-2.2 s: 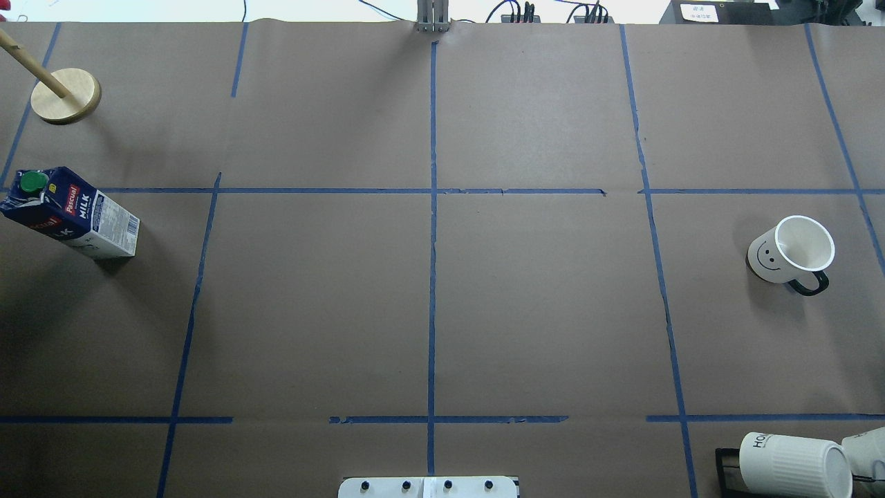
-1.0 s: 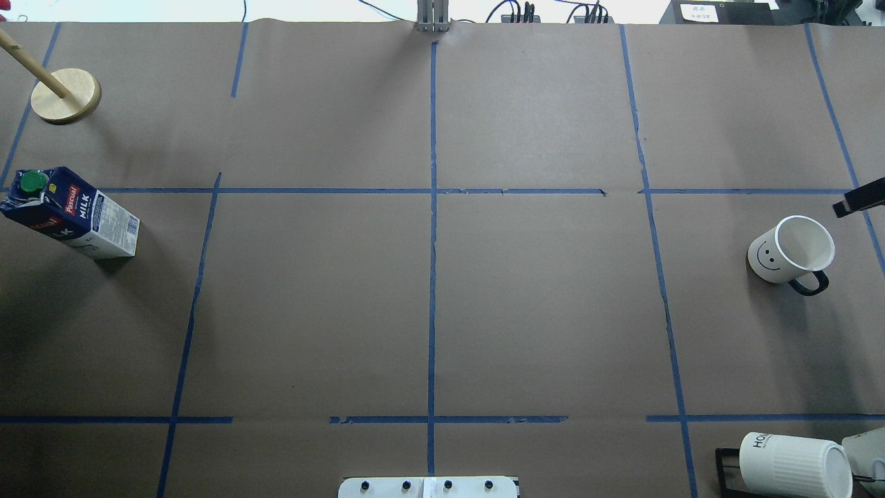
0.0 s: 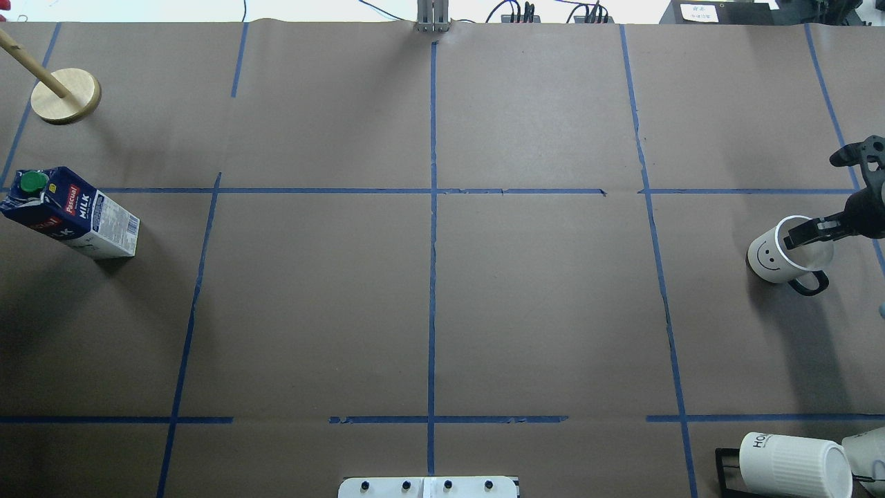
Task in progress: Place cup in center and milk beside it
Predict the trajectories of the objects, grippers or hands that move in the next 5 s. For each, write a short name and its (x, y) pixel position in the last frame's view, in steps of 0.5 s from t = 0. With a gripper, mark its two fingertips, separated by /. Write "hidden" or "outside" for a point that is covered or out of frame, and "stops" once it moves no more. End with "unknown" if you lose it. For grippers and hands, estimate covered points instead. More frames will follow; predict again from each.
white mug with black handle: (791, 253) (711, 224) (630, 196) (557, 177) (511, 196) (464, 214) (451, 220) stops
robot's right gripper: (787, 243)/(828, 235) (792, 239)/(799, 237) (722, 190)/(725, 189) (563, 175)/(565, 175) (483, 207)/(485, 207) (469, 220)/(475, 220) (485, 176)/(525, 182) (644, 108)/(703, 109) (852, 124)/outside outside outside

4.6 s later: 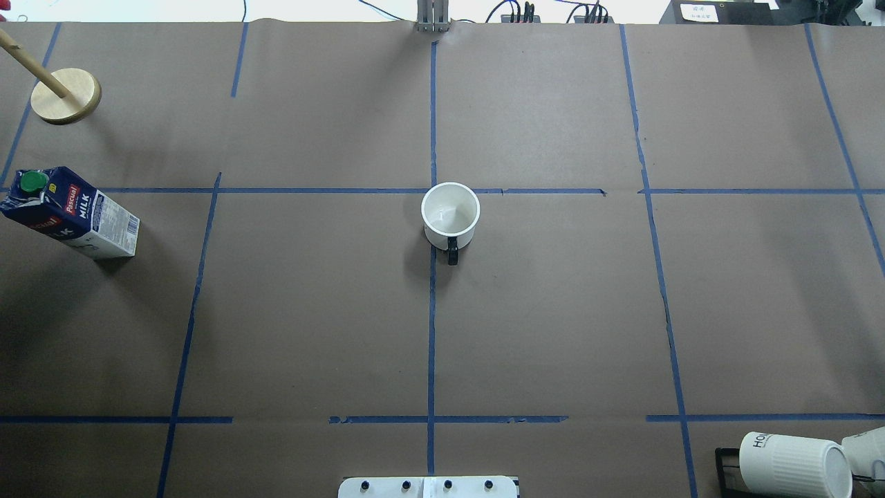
blue and white milk carton: (73, 213) (73, 213) (73, 213) (73, 213) (73, 213) (82, 202) (160, 179) (317, 180) (366, 196) (385, 192) (387, 184)
robot's left gripper: outside outside outside/(39, 165) outside/(56, 178) (13, 189)/(68, 183) (41, 181)/(72, 178) (116, 148)/(142, 145) (292, 152)/(319, 148) (357, 171)/(383, 167) (366, 176)/(396, 172) (359, 172)/(416, 166)

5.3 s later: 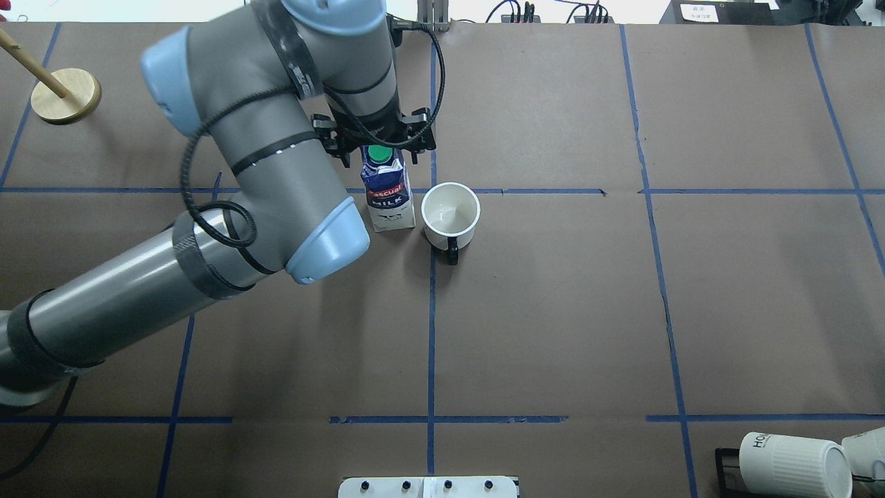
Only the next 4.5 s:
robot's left gripper: (348, 161)/(409, 158) (225, 134)/(290, 144) outside/(56, 149) outside outside outside outside stops

